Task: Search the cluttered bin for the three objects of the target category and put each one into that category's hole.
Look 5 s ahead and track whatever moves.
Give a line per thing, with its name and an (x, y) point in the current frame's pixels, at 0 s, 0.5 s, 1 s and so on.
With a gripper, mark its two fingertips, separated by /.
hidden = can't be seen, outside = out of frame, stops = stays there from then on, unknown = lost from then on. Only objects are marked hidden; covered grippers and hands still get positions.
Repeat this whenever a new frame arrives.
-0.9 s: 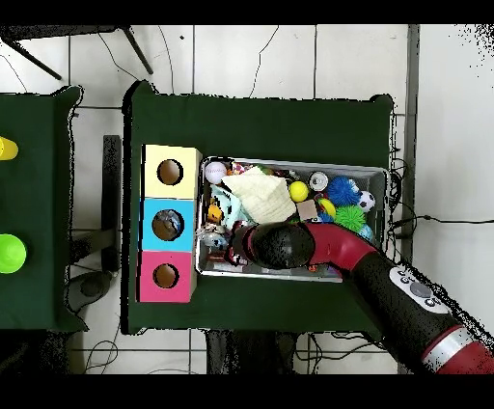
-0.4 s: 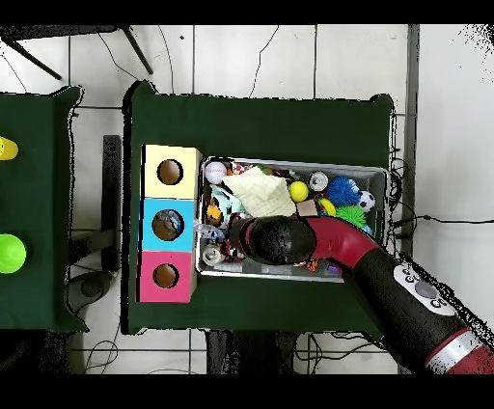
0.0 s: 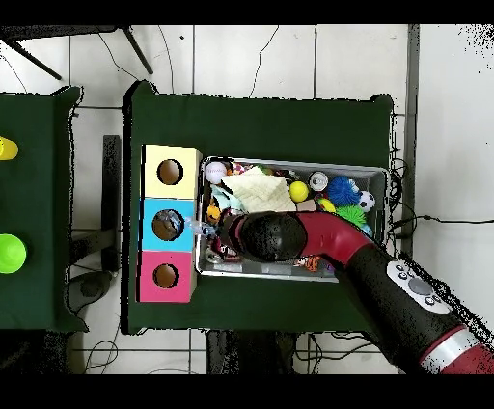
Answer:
crushed clear plastic bottle: (201, 228) (188, 226) (172, 224) (162, 223) (164, 223) (165, 223) (165, 224) (164, 224) (164, 220) stops
gripper: (212, 232)/(213, 230) (200, 231)/(201, 229) (182, 227)/(183, 225) (175, 228)/(175, 227) (180, 227)/(180, 225) (177, 224)/(177, 222) (175, 228)/(177, 219) (179, 228)/(182, 213) (184, 223)/(189, 208) (187, 219)/(192, 203) (188, 209)/(188, 209)

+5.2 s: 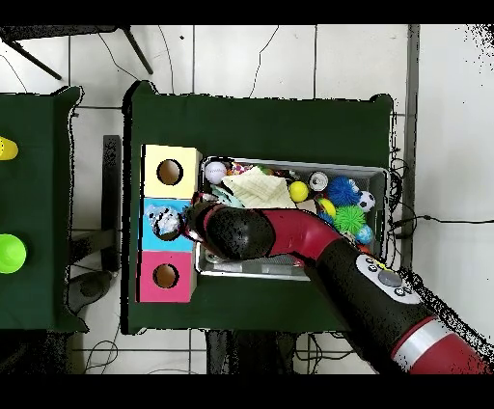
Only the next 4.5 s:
gripper: (185, 210)/(185, 210) (177, 215)/(177, 215) (168, 216)/(168, 216) (165, 217)/(165, 217) (165, 218)/(165, 218) (167, 218)/(167, 218) (178, 225)/(178, 225) (179, 227)/(179, 227) (179, 228)/(179, 228) (180, 224)/(180, 224)

